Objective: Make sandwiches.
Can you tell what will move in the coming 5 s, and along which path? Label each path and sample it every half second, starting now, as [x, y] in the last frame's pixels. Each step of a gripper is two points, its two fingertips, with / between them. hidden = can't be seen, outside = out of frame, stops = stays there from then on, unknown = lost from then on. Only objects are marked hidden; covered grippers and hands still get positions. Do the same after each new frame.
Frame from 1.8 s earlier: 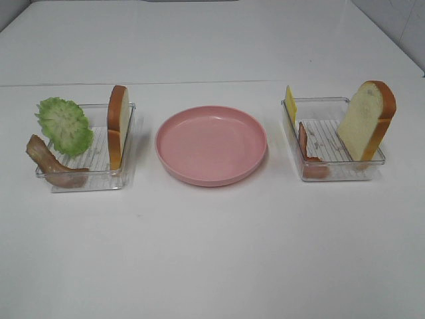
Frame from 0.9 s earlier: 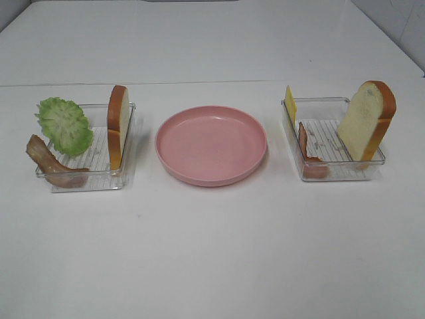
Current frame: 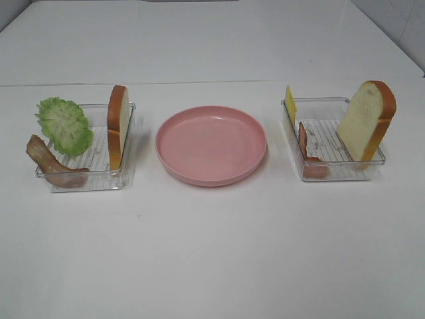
white bread slice: [118, 128] [118, 128] [118, 128] [118, 128] [118, 128] [118, 128] [118, 128] [114, 127] [153, 107] [202, 88] [216, 113]
left gripper: outside outside outside outside [77, 70]/[123, 68] [97, 103]/[140, 104] [105, 116]/[133, 118] [106, 108]/[124, 111] [141, 89]/[156, 89] [185, 73]/[198, 70] [197, 101]/[210, 97]

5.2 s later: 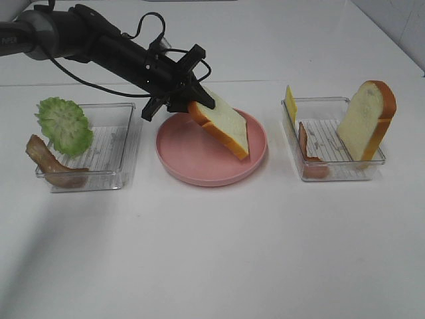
white bread slice: [220, 123] [224, 125] [220, 130] [218, 131] [214, 136] [209, 141] stops
left gripper: [201, 112]/[214, 107] [205, 114]/[219, 109] [191, 122]/[227, 104] [186, 122]/[227, 110] [170, 93]/[214, 87] [152, 56]/[198, 56] [90, 51]/[139, 50] [21, 57]/[73, 54] [18, 98]/[69, 99] [30, 115]/[73, 117] [40, 113]/[67, 118]

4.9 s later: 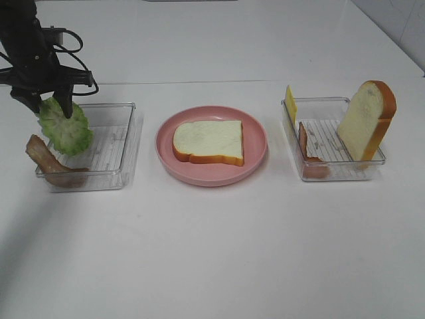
green lettuce leaf: [64, 126] [69, 125] [86, 82] [152, 58] [208, 70] [228, 97] [238, 117] [220, 131] [211, 136] stops
left gripper: [38, 113]/[68, 118] [55, 112]/[61, 115] [78, 70]/[83, 72] [145, 48]/[150, 48] [202, 61]/[207, 60] [224, 88]/[229, 86] [229, 109]/[234, 107] [205, 122]/[212, 122] [182, 119]/[201, 119] [148, 96]/[191, 98] [104, 72]/[150, 77]

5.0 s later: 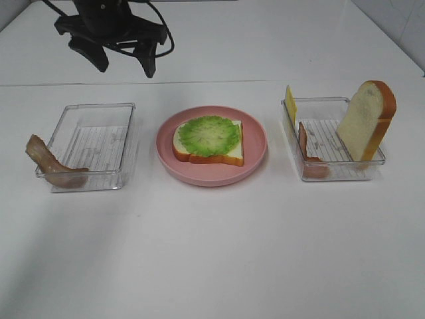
bacon strip: [53, 165] [53, 165] [53, 165] [53, 165] [53, 165] [54, 166] [56, 167] [100, 102] [155, 32] [213, 54] [239, 106]
left gripper: [104, 72]/[150, 77] [41, 45]/[96, 47] [32, 80]/[83, 80] [26, 119]/[74, 118] [21, 158]/[64, 156] [32, 156]/[58, 156] [43, 154]/[51, 156] [92, 88]/[98, 87] [151, 15]/[156, 13] [207, 40]/[212, 37] [235, 92]/[240, 90]

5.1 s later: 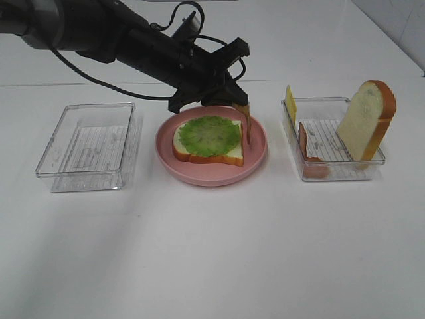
bacon strip: [246, 120] [222, 122] [212, 135] [211, 136] stops
left gripper: [243, 106]/[248, 104] [206, 112]/[211, 110] [187, 125]/[194, 122] [123, 95]/[154, 95] [59, 66]/[113, 68] [16, 46]/[86, 50] outside outside outside outside outside

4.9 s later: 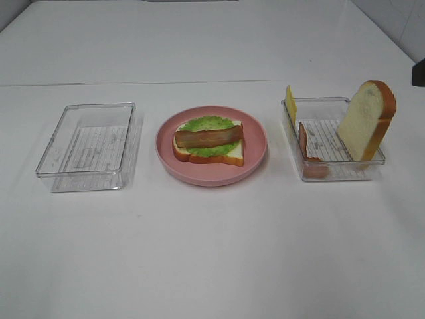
bacon strip: [309, 155] [309, 155] [309, 155] [309, 155] [309, 155] [309, 155] [305, 131] [251, 98] [203, 94] [169, 94] [161, 108]
right gripper: outside [363, 79]/[416, 84] [296, 93]/[343, 95] [296, 112]/[329, 113] [296, 131]/[314, 131] [298, 139]/[305, 139] [303, 112]/[308, 111] [257, 75]/[262, 78] [209, 67]/[213, 72] [175, 65]/[178, 71] [167, 79]/[170, 84]

